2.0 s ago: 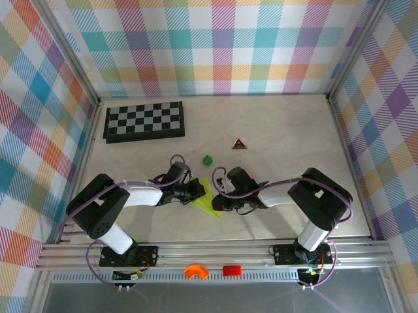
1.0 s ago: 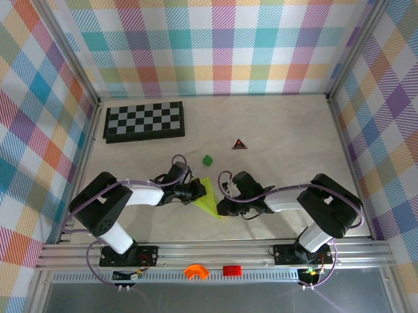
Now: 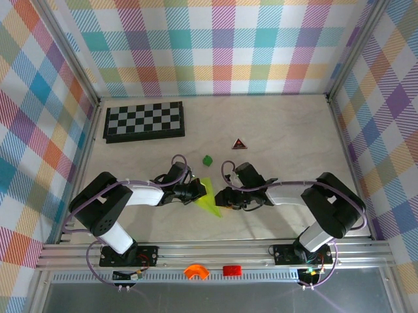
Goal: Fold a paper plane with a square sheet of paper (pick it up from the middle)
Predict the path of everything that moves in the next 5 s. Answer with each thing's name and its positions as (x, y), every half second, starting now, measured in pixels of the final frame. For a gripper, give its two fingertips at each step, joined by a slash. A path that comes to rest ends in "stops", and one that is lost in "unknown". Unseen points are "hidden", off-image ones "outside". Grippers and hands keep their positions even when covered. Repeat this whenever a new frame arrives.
robot's right gripper: (215, 205)/(221, 205) (216, 208)/(217, 208) (218, 211)/(218, 211) (218, 212)/(219, 212) (213, 199)/(214, 199) (207, 203)/(207, 203) (210, 209)/(211, 209) (215, 213)/(216, 213) (221, 217)/(221, 217) (212, 213)/(213, 213) (222, 223)/(222, 223)

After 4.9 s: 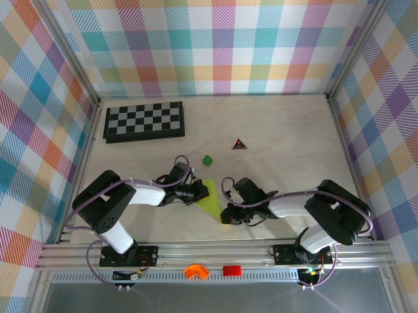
robot's left gripper: (208, 194)/(208, 194) (208, 194)/(208, 194) (208, 194)/(208, 194) (207, 192)/(207, 192) (207, 196)/(207, 196) (194, 186)/(194, 186) (206, 192)/(207, 192) (207, 196)/(207, 196) stops
robot's right gripper: (221, 222)/(221, 222) (213, 206)/(214, 206) (211, 208)/(212, 208) (215, 214)/(215, 214) (215, 214)/(215, 214) (214, 213)/(214, 213) (214, 213)/(214, 213) (220, 219)/(221, 219) (231, 228)/(232, 228) (226, 221)/(234, 224) (224, 221)/(231, 224)

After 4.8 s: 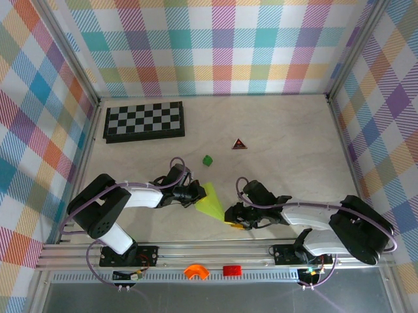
yellow-green folded paper: (209, 203) (209, 202) (209, 202) (210, 201) (214, 200) (245, 184) (247, 182) (233, 187) (227, 190) (228, 189) (231, 190)
robot's left gripper: (205, 195)/(205, 195) (205, 195)/(205, 195) (205, 195)/(205, 195) (205, 195)/(205, 195) (204, 193)/(207, 191) (191, 186)/(197, 182) (177, 186)/(184, 182) (168, 187)/(175, 182) (171, 188)/(176, 185) (180, 186)/(183, 184) (184, 188)/(186, 186)
robot's right gripper: (225, 221)/(232, 224) (223, 220)/(230, 224) (221, 219)/(228, 222) (218, 211)/(223, 212) (225, 213)/(226, 213) (250, 196)/(251, 196) (269, 193)/(270, 193) (234, 204)/(237, 201) (231, 191)/(238, 191) (228, 201)/(230, 202) (226, 202)/(227, 203)

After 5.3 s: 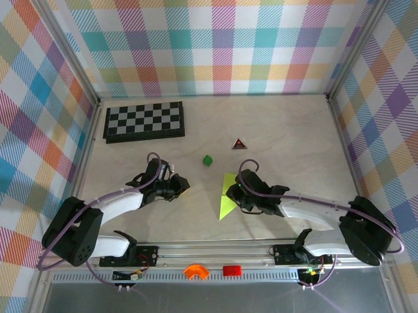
robot's left gripper: (188, 188)/(190, 186) (224, 181)/(225, 181) (229, 186)/(229, 186) (226, 192)/(226, 192) (226, 192)/(226, 192) (226, 192)/(226, 192) (226, 193)/(226, 193) (224, 189)/(225, 189) (224, 195)/(224, 195) (224, 195)/(224, 195) (220, 191)/(222, 190)
robot's right gripper: (230, 193)/(233, 195) (255, 193)/(257, 195) (249, 194)/(254, 198) (243, 195)/(249, 201) (239, 197)/(245, 203) (235, 188)/(241, 193) (235, 186)/(238, 189) (239, 191)/(239, 191) (238, 191)/(240, 194) (238, 190)/(238, 190) (239, 182)/(240, 182)

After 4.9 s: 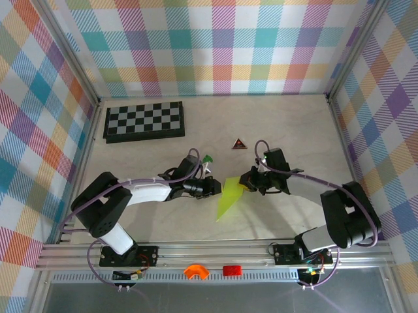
yellow-green folded paper: (231, 194) (232, 195) (233, 197) (237, 202) (234, 200) (234, 200) (234, 199) (234, 199) (235, 200) (237, 200) (239, 199)
robot's left gripper: (220, 191)/(222, 191) (214, 195)/(217, 195) (210, 197)/(213, 197) (214, 209)/(220, 212) (222, 216)/(229, 223) (220, 214)/(225, 221) (223, 213)/(226, 217) (223, 213)/(224, 215) (223, 215)/(223, 215) (227, 216)/(227, 216) (232, 215)/(232, 215)
robot's right gripper: (239, 184)/(239, 184) (238, 183)/(239, 184) (240, 185)/(240, 185) (246, 192)/(246, 193) (243, 193)/(243, 193) (242, 191)/(242, 191) (242, 191)/(243, 191) (242, 191)/(243, 191) (247, 188)/(250, 192) (258, 196)/(263, 200) (247, 197)/(247, 197)

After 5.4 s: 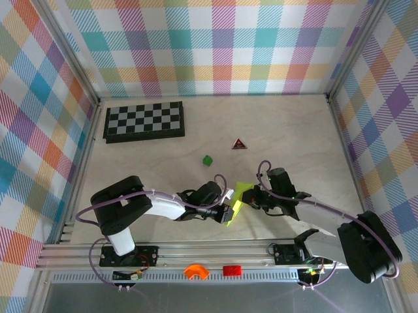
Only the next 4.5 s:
robot's left gripper: (233, 216)/(233, 216) (233, 215)/(233, 215) (233, 215)/(233, 215) (233, 215)/(233, 216) (232, 215)/(236, 217) (224, 207)/(231, 209) (231, 211)/(234, 211) (234, 213)/(234, 213) stops

